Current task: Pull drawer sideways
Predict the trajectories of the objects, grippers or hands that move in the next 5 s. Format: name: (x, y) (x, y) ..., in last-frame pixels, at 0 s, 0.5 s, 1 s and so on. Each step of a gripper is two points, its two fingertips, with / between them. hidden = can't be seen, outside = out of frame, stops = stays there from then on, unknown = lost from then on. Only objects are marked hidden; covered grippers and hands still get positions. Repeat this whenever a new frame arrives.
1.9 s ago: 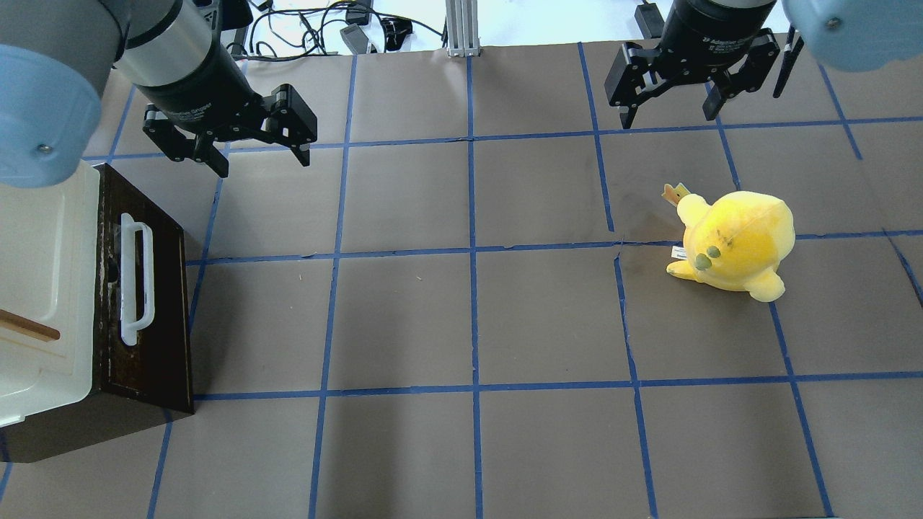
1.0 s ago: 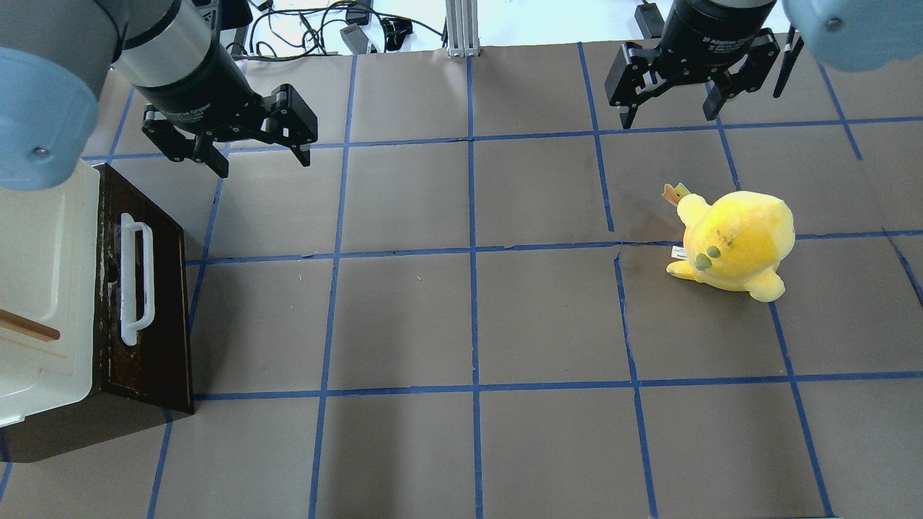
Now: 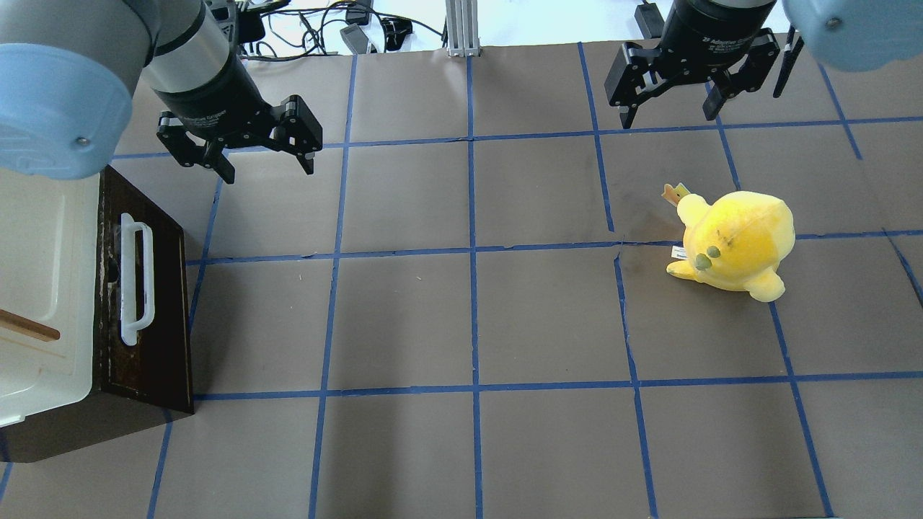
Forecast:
robot's left gripper: (236, 178)/(308, 169) (241, 217)/(309, 221) (211, 271)/(274, 285) (167, 281)/(223, 305) (146, 250)/(189, 286) (136, 245)/(177, 281) (123, 248)/(164, 282) (124, 256)/(157, 284) (127, 250)/(158, 273) (127, 248)/(158, 271) (137, 258)/(148, 266)

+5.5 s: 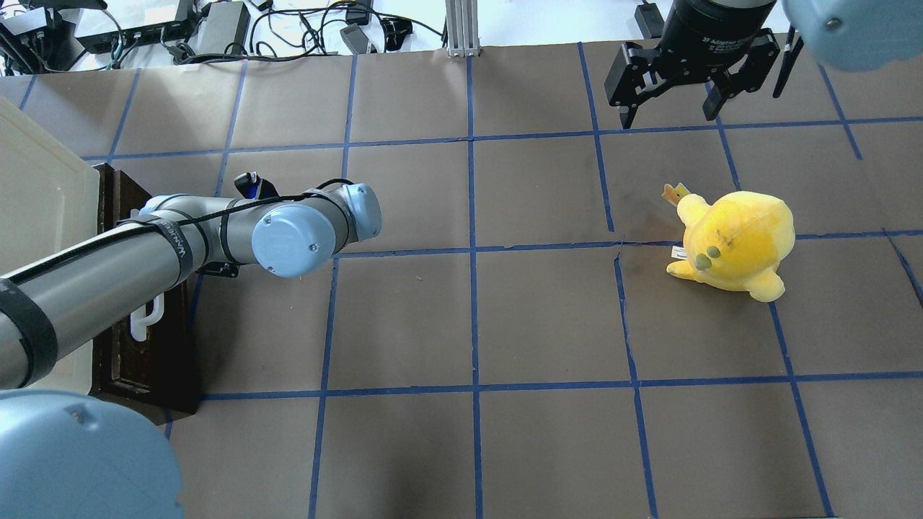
dark wooden drawer with white handle: (127, 287) (133, 287) (138, 286) (143, 284) (148, 283) (153, 283) (158, 281) stops
robot's left gripper: (147, 255)/(157, 262) (155, 252)/(165, 260) (164, 247)/(174, 255) (174, 244)/(183, 252) (183, 241)/(192, 249) (192, 238)/(201, 246) (200, 234)/(209, 242) (205, 233)/(214, 241) (210, 230)/(218, 238) (209, 224)/(227, 242) (207, 206)/(254, 240)

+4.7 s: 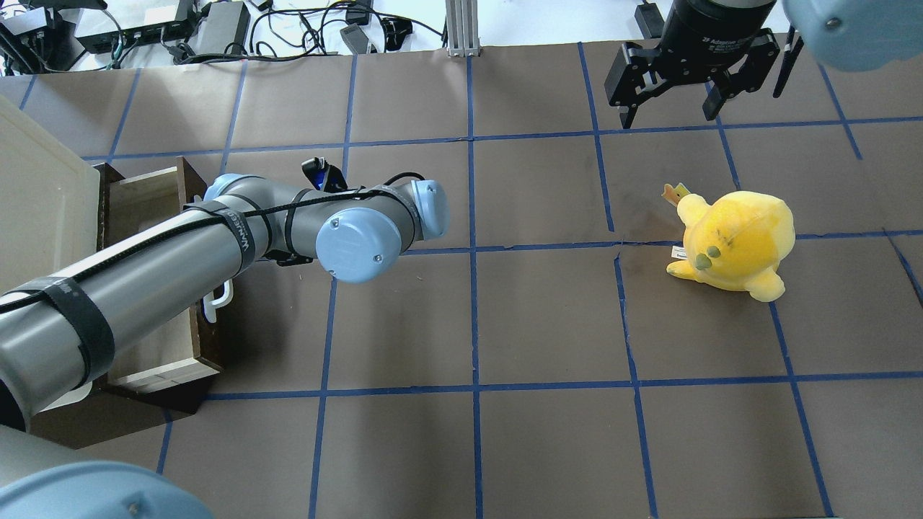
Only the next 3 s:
robot's left gripper: (206, 220)/(239, 249) (207, 194)/(264, 228) (194, 177)/(274, 196) (209, 185)/(293, 182) (219, 178)/(299, 173) stops

